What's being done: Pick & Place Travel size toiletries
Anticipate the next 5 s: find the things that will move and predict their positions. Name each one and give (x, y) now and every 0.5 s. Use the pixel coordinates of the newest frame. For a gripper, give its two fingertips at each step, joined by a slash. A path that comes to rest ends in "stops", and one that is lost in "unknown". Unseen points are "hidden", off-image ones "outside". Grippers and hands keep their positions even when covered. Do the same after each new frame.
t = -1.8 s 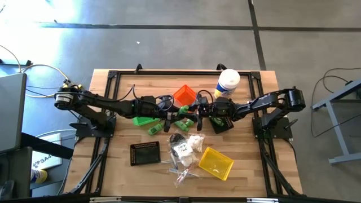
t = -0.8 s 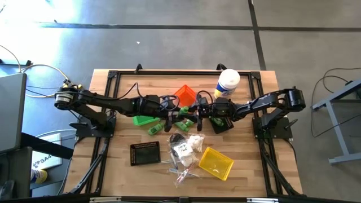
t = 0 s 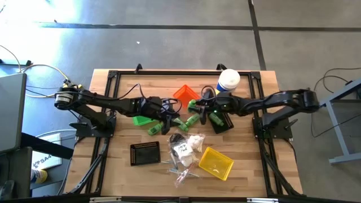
small green bottle: (192, 105) (212, 104) (217, 112) (216, 114) stops
robot's left gripper: (180, 116)/(181, 124) (180, 115)/(181, 124) (180, 115)/(181, 123) (180, 115)/(181, 123) (180, 115)/(181, 123) (181, 112)/(183, 121) (182, 111)/(183, 116) (177, 120)/(177, 121) (164, 120)/(164, 120) (157, 119)/(157, 119) (154, 122)/(154, 122)
robot's right gripper: (190, 107)/(192, 104) (210, 106)/(212, 102) (216, 115)/(219, 112) (216, 119)/(218, 116) (214, 117)/(218, 112) (205, 109)/(206, 106) (204, 107)/(204, 107) (205, 107)/(205, 107) (205, 107)/(205, 107) (205, 107)/(205, 107) (203, 111)/(203, 111)

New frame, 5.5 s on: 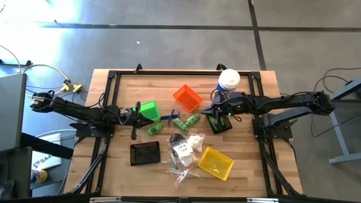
robot's right gripper: (202, 112)/(202, 112) (201, 110)/(201, 110) (201, 110)/(201, 110) (200, 113)/(200, 113) (200, 114)/(200, 114) (191, 120)/(191, 120) (188, 134)/(188, 133) (186, 137)/(186, 137) (188, 141)/(187, 134) (188, 145)/(186, 132) (190, 147)/(188, 134)

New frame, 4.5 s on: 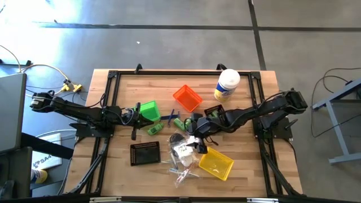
clear bag with white printed packet: (182, 150) (182, 150) (182, 150) (182, 150) (182, 150) (182, 150) (182, 149) (182, 149) (182, 149) (183, 142) (185, 136)
robot's right gripper: (188, 145)/(186, 132) (190, 147)/(188, 134) (192, 147)/(191, 134) (192, 156)/(189, 144) (191, 157)/(189, 145) (191, 155)/(189, 146) (190, 153)/(190, 149) (190, 151)/(190, 151) (191, 150)/(191, 150) (192, 144)/(192, 144) (196, 137)/(196, 137)

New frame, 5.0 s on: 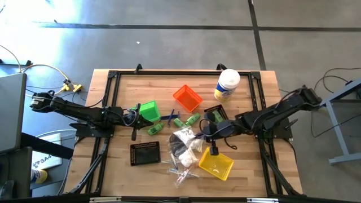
clear bag with white printed packet: (185, 136) (185, 129) (185, 122) (186, 122) (189, 122) (186, 107) (185, 100) (186, 99) (187, 101) stops
robot's right gripper: (196, 137)/(196, 137) (197, 134)/(197, 134) (194, 123)/(194, 123) (195, 125)/(195, 124) (200, 130)/(200, 130) (193, 110)/(193, 110) (191, 103)/(191, 103) (192, 101)/(192, 101) (191, 102)/(193, 100) (190, 100)/(193, 96) (192, 110)/(193, 106)

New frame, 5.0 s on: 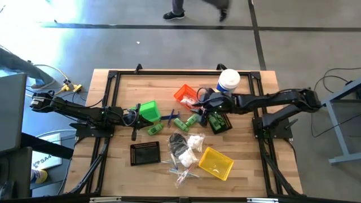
robot's right gripper: (192, 110)/(193, 106) (194, 115)/(195, 111) (196, 127)/(195, 124) (195, 127)/(195, 127) (196, 132)/(196, 132) (196, 137)/(196, 137) (193, 135)/(193, 135) (195, 122)/(195, 122) (195, 118)/(195, 118) (199, 121)/(199, 121) (207, 117)/(207, 117)

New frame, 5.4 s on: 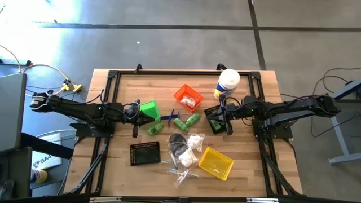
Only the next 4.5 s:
robot's left gripper: (155, 120)/(155, 120) (156, 118)/(156, 118) (157, 120)/(157, 120) (157, 124)/(157, 124) (157, 122)/(158, 127) (156, 120)/(157, 130) (155, 125)/(158, 134) (156, 131)/(159, 141) (157, 128)/(160, 137) (157, 130)/(161, 139)

